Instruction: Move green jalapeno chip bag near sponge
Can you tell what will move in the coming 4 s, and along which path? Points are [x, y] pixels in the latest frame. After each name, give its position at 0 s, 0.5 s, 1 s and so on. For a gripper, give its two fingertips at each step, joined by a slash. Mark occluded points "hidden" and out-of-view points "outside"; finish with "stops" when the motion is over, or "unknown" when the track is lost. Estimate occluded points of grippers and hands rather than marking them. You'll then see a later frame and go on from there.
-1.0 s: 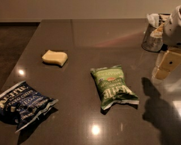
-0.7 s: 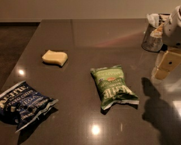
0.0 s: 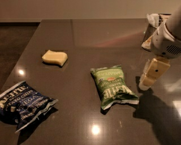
green jalapeno chip bag: [113, 86] [113, 86] [113, 86] [112, 85] [109, 78] [104, 69] [94, 59] [86, 52] [81, 48]
robot gripper: [143, 88]/[142, 45] [134, 97]/[133, 54] [125, 104]/[123, 61] [119, 98]/[118, 70] [114, 87]/[113, 72] [107, 75]/[107, 69] [98, 65]/[98, 59] [90, 56]/[89, 51] [83, 53]/[83, 48]

